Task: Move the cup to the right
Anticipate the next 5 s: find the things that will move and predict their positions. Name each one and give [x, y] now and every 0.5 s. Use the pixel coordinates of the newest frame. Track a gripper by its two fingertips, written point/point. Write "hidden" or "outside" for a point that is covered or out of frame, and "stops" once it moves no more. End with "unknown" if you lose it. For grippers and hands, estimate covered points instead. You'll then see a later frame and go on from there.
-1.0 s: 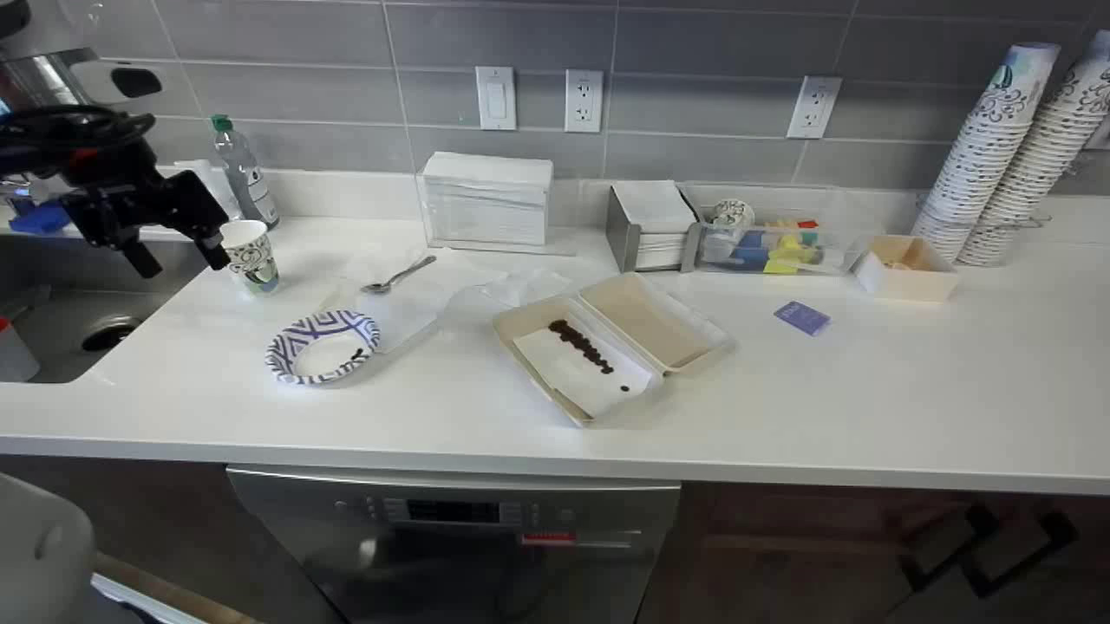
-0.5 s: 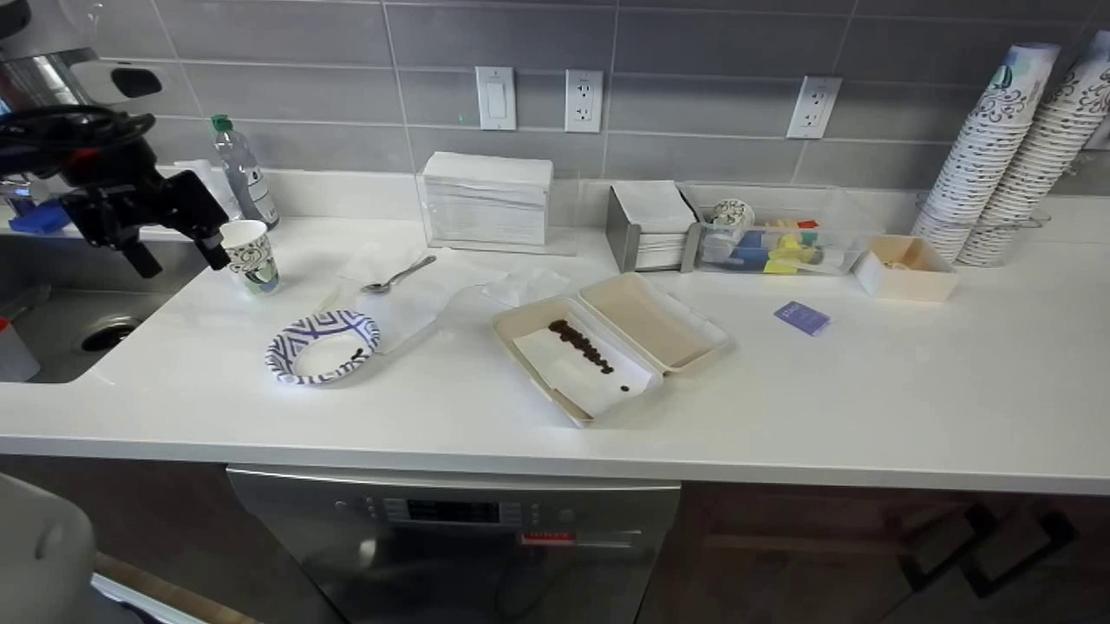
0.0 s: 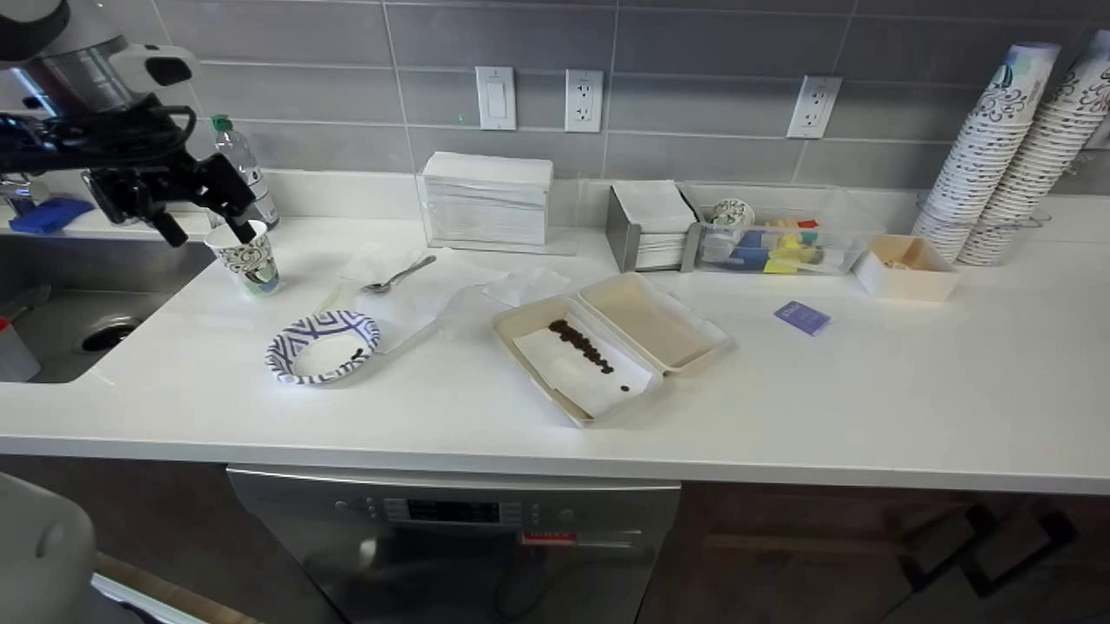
patterned paper cup: [245, 257] [245, 257] [245, 257] [245, 257] [243, 259] [239, 250] [259, 224] [333, 214] [386, 218] [463, 218] [526, 217]
gripper: [249, 240]/[185, 244] [282, 218]/[219, 215] [279, 220]/[218, 210] [274, 229]/[239, 221] [270, 252]/[248, 247] [263, 252]/[262, 251] [272, 216]/[271, 216] [364, 220]/[363, 219] [398, 228]/[397, 227] [481, 227]/[481, 226] [539, 216]/[539, 215]

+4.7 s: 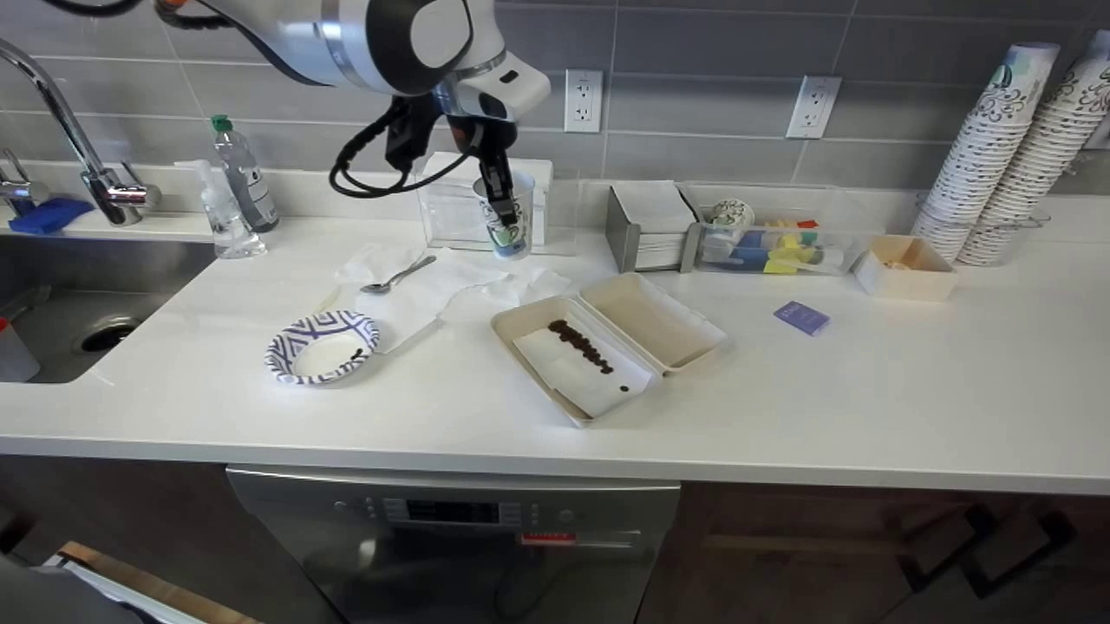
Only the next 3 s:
patterned paper cup: [503, 215] [546, 219] [583, 224] [587, 239] stops
gripper: [510, 223]/[510, 222] [564, 215]/[564, 214] [587, 234]/[587, 233] [588, 250]/[588, 249] [591, 256]/[591, 245] [571, 228]/[562, 201] [517, 235]/[488, 203]

